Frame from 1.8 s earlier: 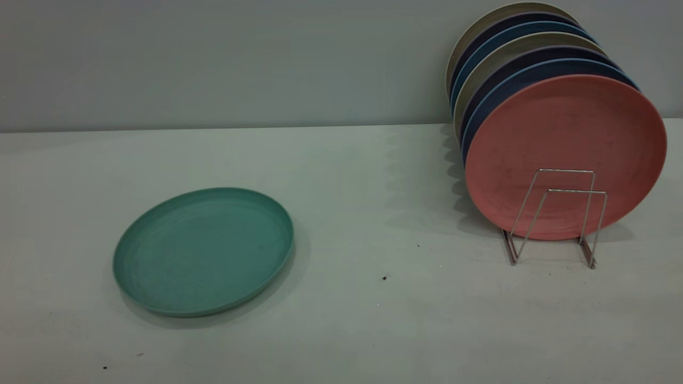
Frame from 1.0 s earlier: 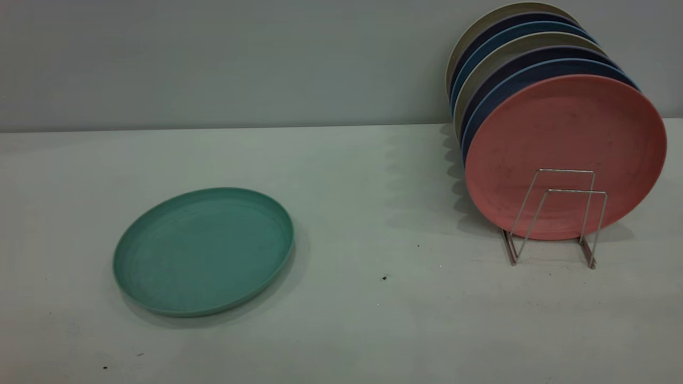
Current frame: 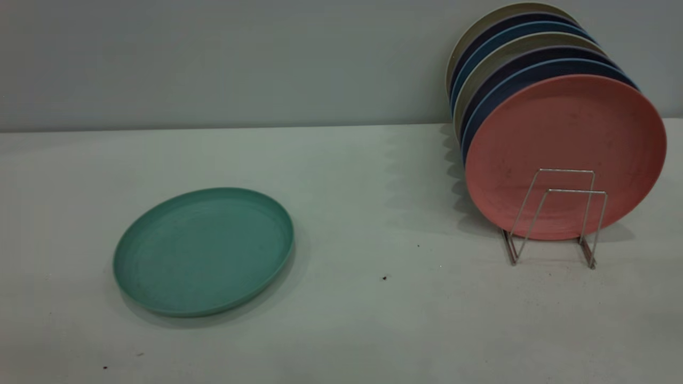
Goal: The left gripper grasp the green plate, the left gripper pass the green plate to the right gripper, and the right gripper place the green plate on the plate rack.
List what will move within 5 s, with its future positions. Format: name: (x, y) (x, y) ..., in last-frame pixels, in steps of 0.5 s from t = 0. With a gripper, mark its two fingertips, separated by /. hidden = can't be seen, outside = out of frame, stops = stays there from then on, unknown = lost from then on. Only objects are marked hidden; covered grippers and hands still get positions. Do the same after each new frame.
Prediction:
green plate: (204, 252) (204, 252) (204, 252) (204, 252) (205, 250) (206, 247) (220, 211) (270, 186) (365, 230) (411, 238) (436, 241)
robot's left gripper: outside outside (97, 143)/(119, 123) (60, 237)/(80, 213) (114, 294)/(132, 268) (140, 292)/(142, 289) (112, 228)/(113, 227) (183, 201)/(183, 200) (267, 229)/(268, 228) (314, 239)/(315, 239) (306, 213)/(316, 205)
robot's right gripper: outside outside outside outside outside outside outside (553, 189)/(579, 202) (500, 213)/(523, 224) (501, 213)/(524, 225) (510, 220)/(513, 222)

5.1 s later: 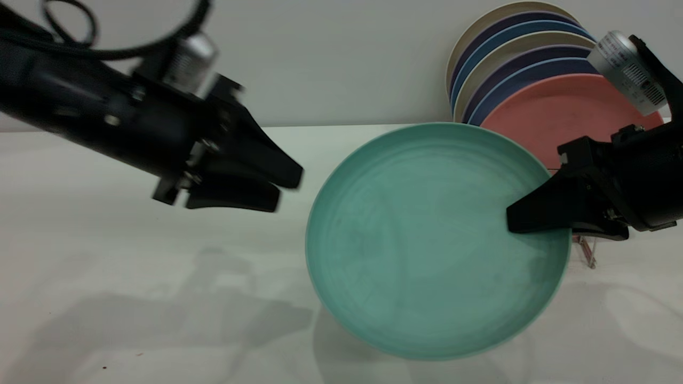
green plate: (439, 241) (511, 247) (608, 162) (627, 89) (603, 87) (586, 128) (577, 173) stops
robot's left gripper: (281, 203)/(301, 182) (132, 204)/(157, 171) (82, 205)/(111, 184) (79, 209)/(108, 188) (78, 209)/(107, 188) (77, 208)/(107, 187) (78, 209)/(107, 188) (51, 215)/(85, 196) outside outside outside
robot's right gripper: (513, 221)/(517, 223) (550, 210)/(553, 207) (654, 101)/(654, 96) outside (625, 7)/(625, 2) (599, 54)/(599, 48) (592, 101)/(591, 77) (608, 53)/(628, 20) outside outside outside

